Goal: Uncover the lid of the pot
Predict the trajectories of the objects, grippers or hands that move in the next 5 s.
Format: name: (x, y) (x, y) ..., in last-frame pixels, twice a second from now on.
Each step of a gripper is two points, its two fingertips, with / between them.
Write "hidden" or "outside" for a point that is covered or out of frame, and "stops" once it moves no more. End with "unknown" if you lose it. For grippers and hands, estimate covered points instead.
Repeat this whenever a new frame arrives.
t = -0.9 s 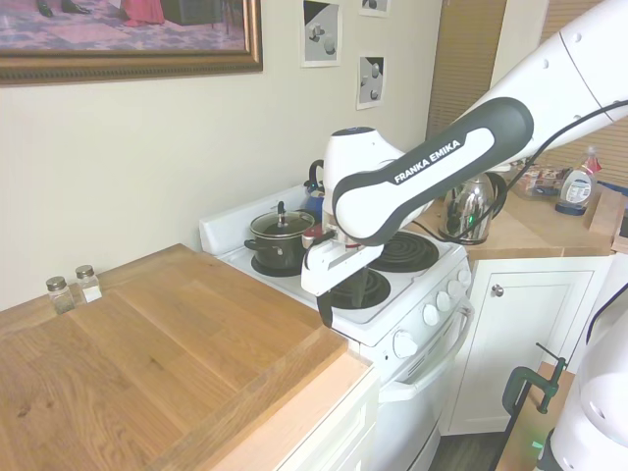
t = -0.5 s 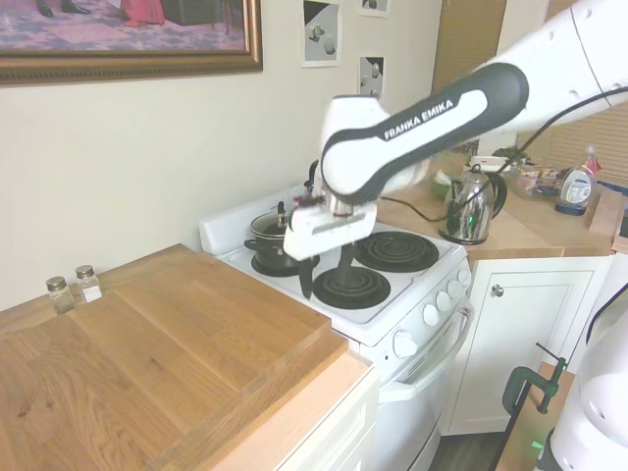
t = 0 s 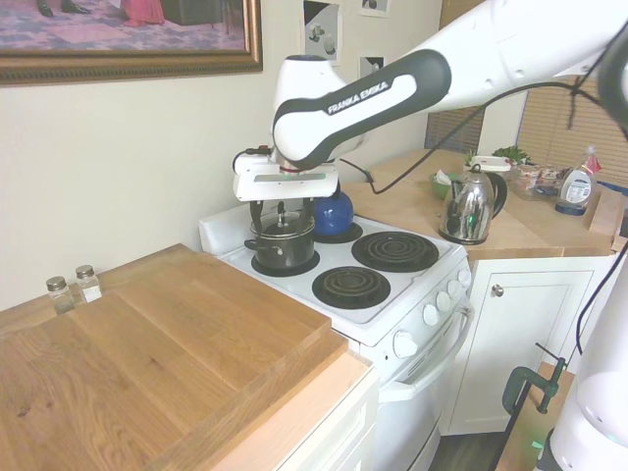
glass pot lid: (282, 222) (282, 222) (282, 222) (282, 222) (282, 222) (284, 211) (289, 193) (270, 177) (232, 283) (182, 366) (156, 399)
robot gripper: (259, 233)/(306, 227) (259, 210)/(297, 212) (262, 209)/(296, 212) (270, 207)/(293, 211) (277, 208)/(286, 210) (282, 197)/(286, 198) (287, 178)/(291, 179) (269, 157)/(274, 158) (228, 255)/(234, 254) (172, 340)/(179, 338) (146, 375)/(154, 371)

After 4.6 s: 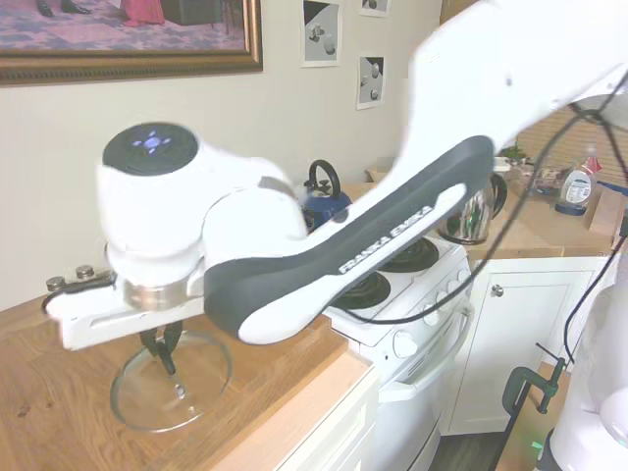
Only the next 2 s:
glass pot lid: (172, 381) (152, 404) (135, 423) stops
robot gripper: (160, 356)/(168, 353) (142, 379)/(150, 376) (127, 399)/(135, 395) (123, 395)/(137, 389) (107, 387)/(145, 376)

